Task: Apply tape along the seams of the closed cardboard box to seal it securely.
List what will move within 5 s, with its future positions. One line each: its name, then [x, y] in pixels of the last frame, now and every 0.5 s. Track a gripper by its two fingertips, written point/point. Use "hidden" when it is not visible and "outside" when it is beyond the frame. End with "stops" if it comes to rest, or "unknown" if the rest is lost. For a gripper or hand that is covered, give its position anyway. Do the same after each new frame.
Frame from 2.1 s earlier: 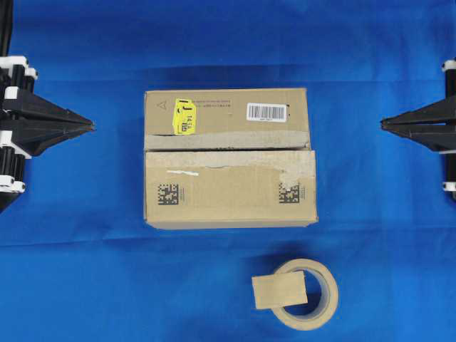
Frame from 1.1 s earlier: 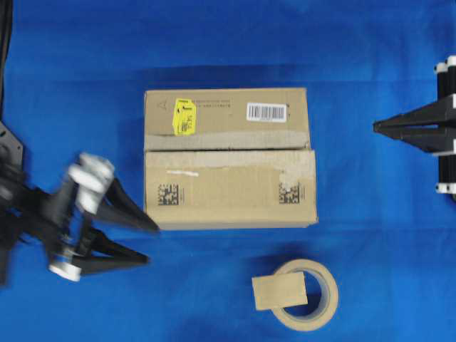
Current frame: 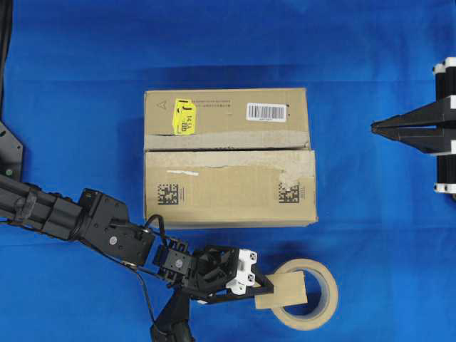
beige tape strip: [280, 290] [278, 291] [272, 284] [264, 238] [250, 171] [238, 149] [235, 152] [231, 152] stops
robot's left gripper: [275, 294]/[255, 300] [264, 296]/[262, 297] [263, 299]/[261, 299] [264, 253]/[262, 253] [248, 167]/[247, 168] [240, 152]/[238, 154] [218, 158]/[217, 159] [213, 164]/[211, 164] stops
robot's right gripper: [378, 138]/[376, 121] [376, 140]/[374, 123] [375, 140]/[374, 123] [375, 140]/[374, 124] [375, 140]/[374, 123] [371, 141]/[370, 125] [364, 144]/[363, 128] [352, 145]/[351, 130] [325, 141]/[324, 125] [261, 150]/[263, 106] [236, 157]/[239, 116]

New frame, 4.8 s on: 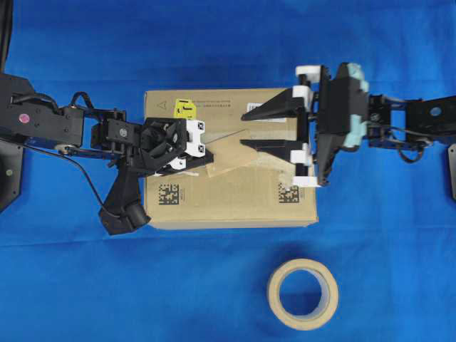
robot's left gripper: [213, 162]/[211, 163] [213, 160]/[211, 161] [212, 158]/[210, 159] [211, 155]/[208, 156] [221, 150]/[198, 159] [220, 150]/[197, 159] [215, 148]/[192, 157] [202, 121]/[187, 141] [199, 127]/[198, 141] [223, 151]/[223, 154] [214, 148]/[214, 150]
robot's right gripper: [242, 151]/[245, 109] [232, 163]/[235, 124] [233, 165]/[236, 129] [237, 167]/[240, 132] [237, 167]/[240, 132] [240, 168]/[243, 133] [241, 168]/[244, 134] [242, 166]/[246, 131] [236, 144]/[238, 114] [227, 130]/[228, 116] [223, 150]/[224, 138]

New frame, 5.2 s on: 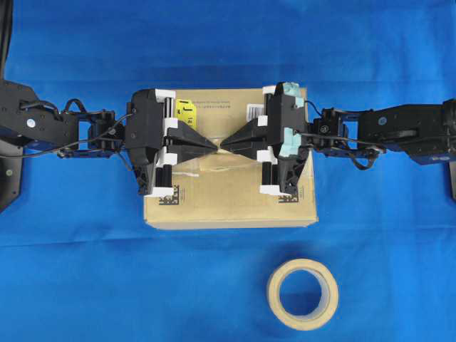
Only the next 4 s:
robot's left gripper: [210, 148]/[210, 151] [207, 148]/[207, 151] [195, 147]/[195, 150] [227, 148]/[227, 151] [223, 163]/[223, 166] [210, 168]/[209, 171] [196, 168]/[196, 171] [188, 161]/[188, 164] [146, 151]/[146, 154]
robot's right gripper: [223, 152]/[224, 140] [230, 156]/[231, 144] [248, 152]/[249, 140] [228, 147]/[229, 134] [222, 159]/[223, 147] [225, 166]/[227, 154] [250, 171]/[252, 160] [260, 172]/[260, 159] [318, 154]/[317, 140]

